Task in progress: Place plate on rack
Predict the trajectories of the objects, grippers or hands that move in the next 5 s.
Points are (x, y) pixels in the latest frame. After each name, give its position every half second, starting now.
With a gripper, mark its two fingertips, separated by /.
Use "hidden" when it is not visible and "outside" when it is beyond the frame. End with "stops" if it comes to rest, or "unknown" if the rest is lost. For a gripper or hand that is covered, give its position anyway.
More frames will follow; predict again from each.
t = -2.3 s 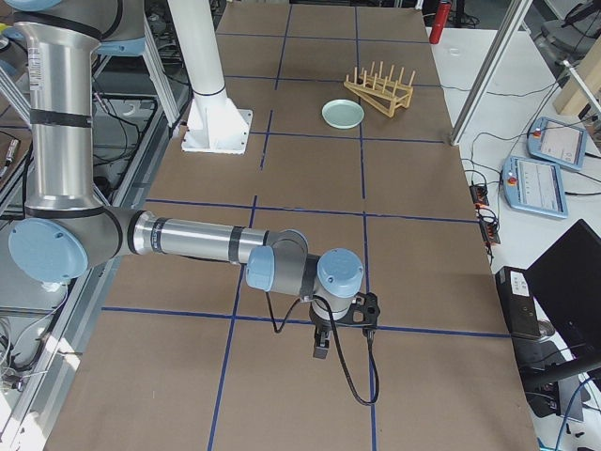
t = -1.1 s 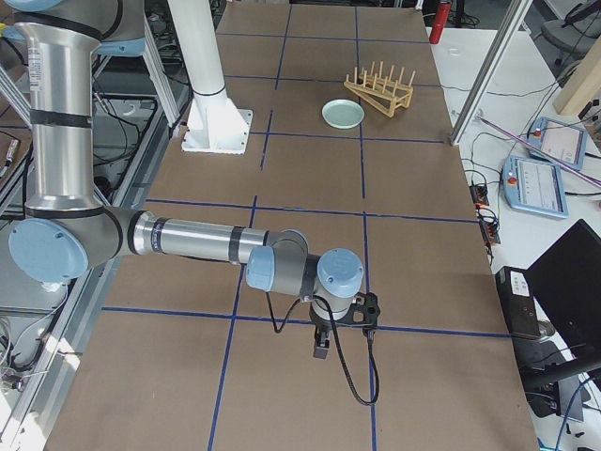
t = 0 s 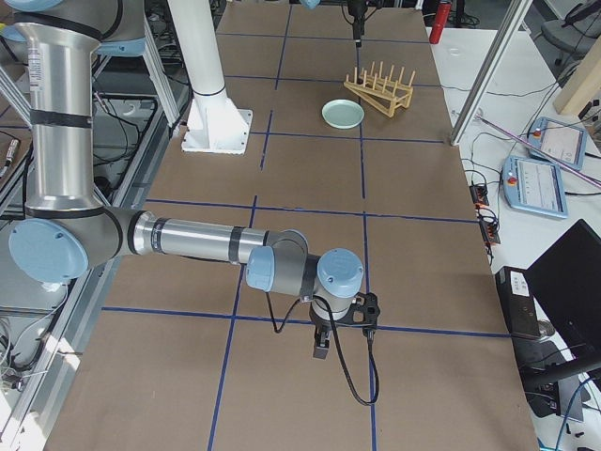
pale green plate: (343, 114) (343, 114) (343, 114) (343, 114) (343, 114) (343, 114) (343, 114) (345, 99) (347, 84) (365, 37) (381, 20)
robot's left gripper: (361, 40)/(358, 51) (358, 61)/(355, 73) (343, 88)/(343, 102) (337, 110)/(338, 124) (336, 117)/(337, 130) (336, 121)/(336, 133) (336, 126)/(336, 131) (337, 126)/(337, 126) (348, 92)/(348, 92) (364, 39)/(364, 40) (391, 9)/(391, 9)

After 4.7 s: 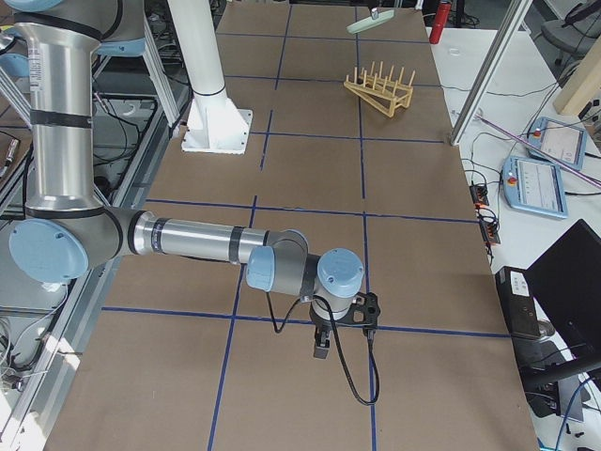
pale green plate: (371, 21) (386, 19) (401, 18) (412, 20) (412, 31) (412, 42) (409, 51) (404, 57) (401, 64) (401, 69) (400, 72)
robot's left gripper: (374, 24)/(374, 24) (397, 6)/(398, 6) outside (418, 1)/(419, 0) (421, 20)/(421, 20) (418, 29)/(418, 29) (412, 35)/(412, 35) (408, 42)/(408, 41) (406, 49)/(406, 49) (405, 53)/(406, 52) (405, 55)/(406, 54)

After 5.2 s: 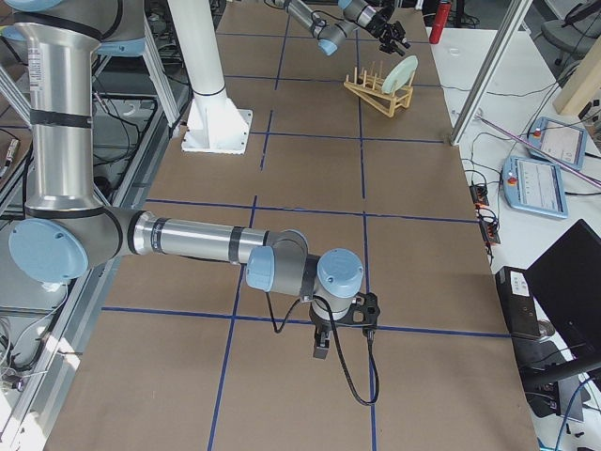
robot's left gripper: (403, 58)/(407, 52) (398, 60)/(408, 46) (401, 52)/(408, 42) (399, 39)/(401, 42) (402, 18)/(400, 29) (392, 7)/(388, 18) outside/(368, 6) outside/(341, 6) outside/(333, 5) outside outside

